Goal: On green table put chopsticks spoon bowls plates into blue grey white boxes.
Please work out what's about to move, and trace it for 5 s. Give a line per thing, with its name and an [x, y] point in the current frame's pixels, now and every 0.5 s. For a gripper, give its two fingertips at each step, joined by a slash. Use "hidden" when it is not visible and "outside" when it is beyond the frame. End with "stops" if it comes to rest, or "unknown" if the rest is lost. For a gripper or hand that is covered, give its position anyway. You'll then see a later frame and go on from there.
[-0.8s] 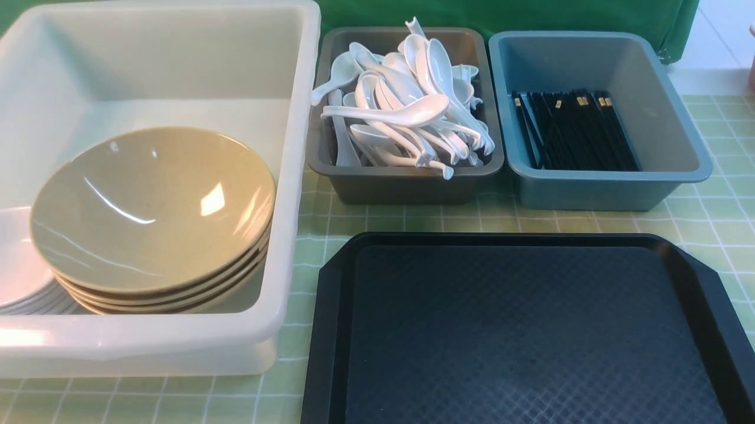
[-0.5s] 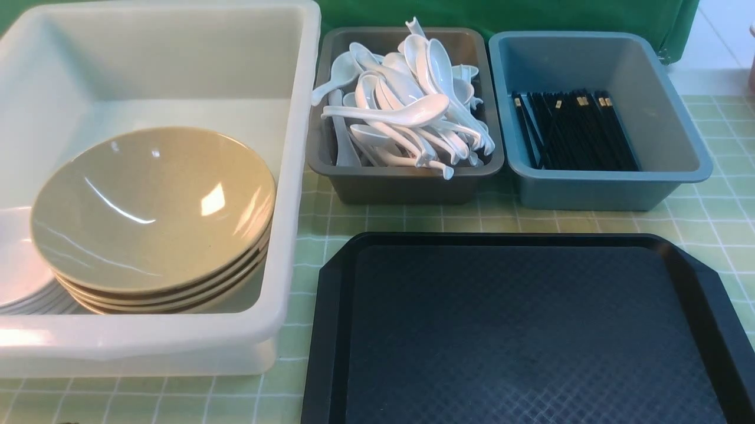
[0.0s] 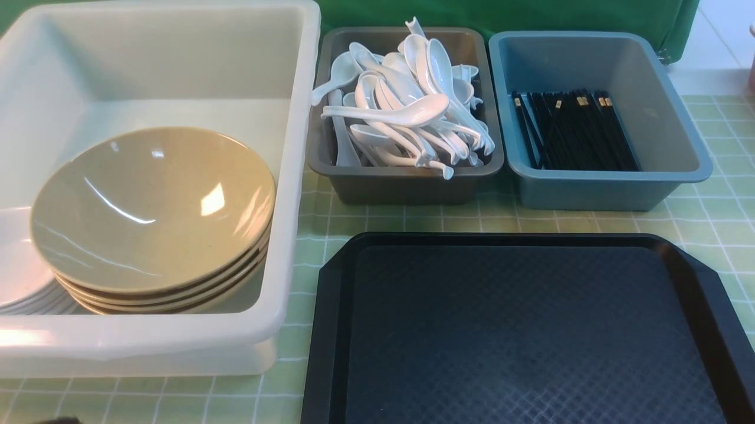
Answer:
robot's left gripper: outside outside [44, 382]/[44, 382] [48, 378]/[48, 378] [48, 378]/[48, 378] [48, 378]/[48, 378] [48, 378]/[48, 378] [48, 378]/[48, 378] [38, 374]/[38, 374] stops

